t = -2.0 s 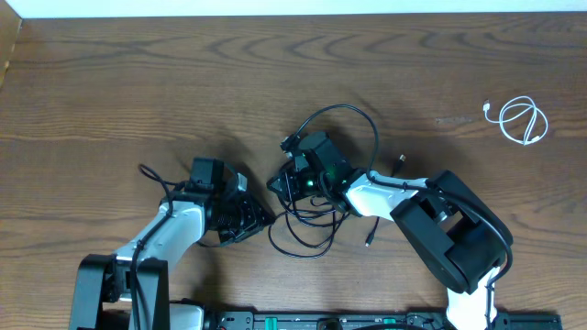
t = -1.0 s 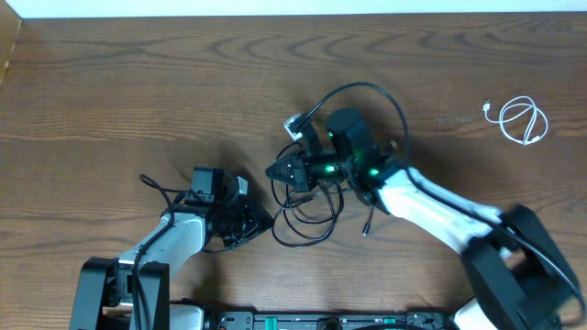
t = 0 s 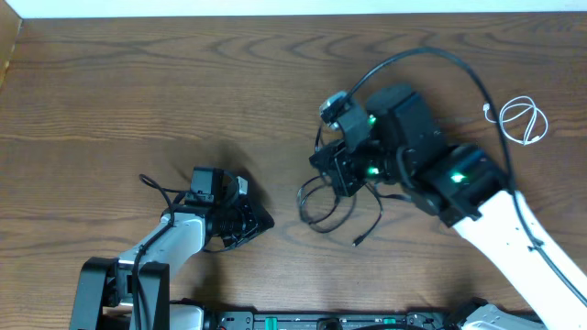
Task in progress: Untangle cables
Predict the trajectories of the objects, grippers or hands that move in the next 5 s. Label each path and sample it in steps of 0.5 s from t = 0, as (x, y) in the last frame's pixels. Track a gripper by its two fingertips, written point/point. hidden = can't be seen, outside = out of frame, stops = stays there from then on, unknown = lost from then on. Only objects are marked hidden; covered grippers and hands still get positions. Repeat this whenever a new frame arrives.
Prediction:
long black cable: (331, 188) (332, 184) (332, 182) (333, 182) (333, 182) (333, 182) (333, 182) (333, 182) (333, 182) (332, 182) (328, 174)
robot's left gripper: (270, 227)/(271, 226) (277, 231)/(288, 224) (282, 220)/(296, 212) (290, 214)/(306, 207) (296, 214)/(298, 213) (302, 208)/(317, 205) (303, 206)/(318, 203) (304, 195)/(318, 192) (305, 196)/(319, 193) (305, 198)/(309, 196) (290, 201)/(291, 200)
robot's right gripper: (314, 157)/(314, 157) (315, 144)/(315, 144) (316, 145)/(316, 145) (315, 146)/(315, 146) (315, 147)/(315, 147) (316, 150)/(316, 150) stops

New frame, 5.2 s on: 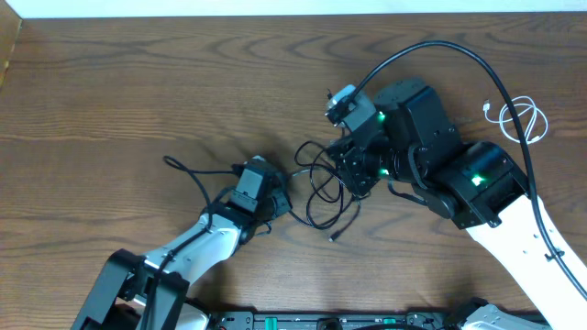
long black cable: (327, 171) (330, 163) (334, 176) (328, 185) (319, 186) (316, 185) stops
short black cable: (324, 198) (310, 189) (320, 208) (322, 214) stops
robot's left gripper: (280, 199)/(281, 198) (260, 199)/(261, 199) (275, 226)/(276, 226) (276, 230)/(278, 229) stops
robot's right gripper: (333, 150)/(333, 150) (372, 133)/(372, 133) (355, 134)/(355, 134) (398, 71)/(398, 71) (454, 92)/(454, 92) (367, 143)/(394, 128) (339, 174)/(364, 161) (356, 192)/(371, 184) (356, 194)/(367, 188) (357, 203)/(369, 196) (377, 184)/(377, 184)

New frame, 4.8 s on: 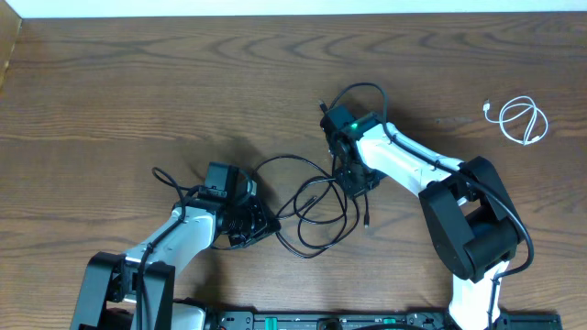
long black cable: (316, 185) (310, 184) (310, 183) (310, 182) (311, 182) (311, 182) (311, 182) (309, 172) (308, 127) (318, 99) (353, 124)
short black cable: (324, 214) (329, 211) (334, 209) (338, 206) (341, 204) (341, 204) (341, 204) (343, 200) (351, 182) (353, 163) (337, 180)
robot's left gripper: (276, 230)/(278, 229) (271, 234)/(272, 233) (259, 234)/(260, 232) (251, 238)/(268, 217) (251, 238)/(268, 216) (251, 238)/(268, 216) (251, 238)/(268, 216) (260, 232)/(277, 216) (271, 236)/(286, 228) (268, 236)/(284, 225) (268, 236)/(284, 224)
robot's right gripper: (361, 189)/(361, 189) (413, 182)/(413, 182) (421, 177)/(421, 177) (406, 170)/(420, 172) (353, 155)/(363, 154) (327, 159)/(335, 159) (318, 163)/(323, 163) (309, 132)/(309, 132) (319, 83)/(319, 83) (345, 62)/(345, 62) (404, 28)/(404, 28)

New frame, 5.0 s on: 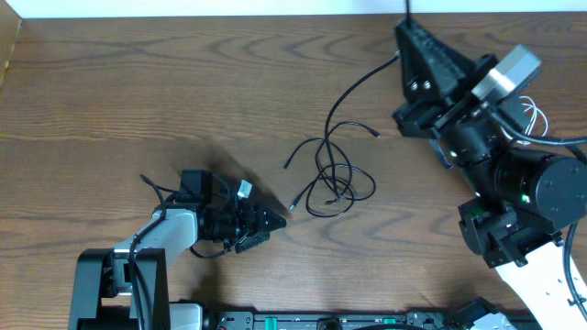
long black cable: (353, 124) (381, 115) (378, 124) (468, 188) (479, 188) (410, 192) (385, 207) (383, 211) (383, 211) (384, 210) (385, 205)
short black cable: (337, 180) (341, 174) (344, 176) (350, 179) (373, 209) (378, 214) (378, 214) (378, 214) (378, 214) (382, 215) (329, 213)
robot's left gripper: (268, 236)/(284, 224) (268, 236)/(284, 224) (268, 229)/(283, 217) (265, 225)/(280, 212) (264, 226)/(275, 215) (263, 209)/(281, 201) (316, 193)/(338, 188) (334, 205)/(358, 203) (342, 208)/(364, 206) (358, 201)/(369, 200) (286, 204)/(287, 203)
robot's right gripper: (404, 28)/(404, 28) outside (496, 4)/(496, 4) outside outside (457, 95)/(457, 95) (424, 140)/(424, 140) (423, 144)/(423, 144) (423, 144)/(423, 144) (423, 144)/(423, 144) (425, 131)/(425, 131)

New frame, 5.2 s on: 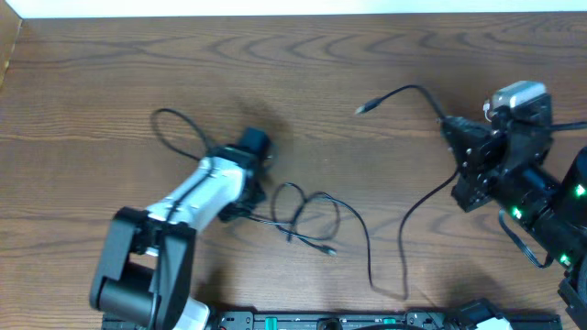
long black cable: (385, 202) (385, 211) (365, 229) (344, 227) (330, 230) (320, 234) (317, 236) (324, 237) (349, 219) (389, 167) (446, 141)
short black cable: (293, 211) (267, 201) (267, 202) (267, 202) (267, 202) (267, 202) (267, 202) (268, 202) (271, 202) (271, 199) (271, 197)
robot's left gripper: (238, 210)/(240, 210) (223, 213)/(224, 212) (227, 216)/(229, 215) (227, 216)/(229, 216) (227, 216)/(229, 215) (228, 216)/(229, 215) (228, 215)/(229, 214) (228, 214)/(229, 213) (228, 217)/(229, 216) (227, 217)/(232, 213) (227, 217)/(233, 213)
robot's right gripper: (445, 122)/(445, 122) (483, 131)/(483, 131) (403, 148)/(403, 148) (364, 166)/(364, 166) (347, 188)/(347, 188) (321, 209)/(332, 200) (317, 215)/(330, 204) (319, 215)/(323, 210) (335, 190)/(335, 190) (389, 113)/(389, 113) (468, 89)/(468, 89)

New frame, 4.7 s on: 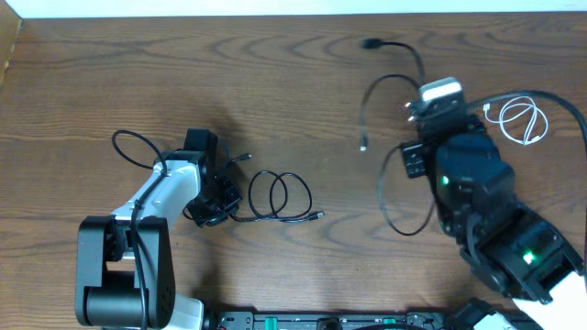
long black cable: (405, 147) (472, 138) (478, 147) (483, 157) (486, 163) stops
short black cable: (271, 197) (271, 197) (271, 197) (271, 197) (271, 197) (282, 199) (296, 203) (284, 193) (269, 173) (263, 169) (263, 169)
robot's left gripper: (227, 217)/(233, 213) (227, 217)/(233, 213) (227, 216)/(233, 212) (227, 215)/(233, 211) (227, 215)/(233, 211) (242, 216)/(243, 215) (270, 184)/(271, 183) (263, 161)/(263, 160) (245, 135)/(245, 135) (238, 129)/(238, 128) (236, 128)/(237, 127)
robot's right gripper: (426, 103)/(426, 103) (500, 92)/(500, 92) (531, 121)/(533, 122) (495, 113)/(533, 135) (405, 125)/(442, 131) (341, 153)/(360, 150) (315, 158)/(337, 156) (332, 171)/(360, 168) (320, 188)/(334, 178) (299, 189)/(312, 178) (285, 188)/(297, 183)

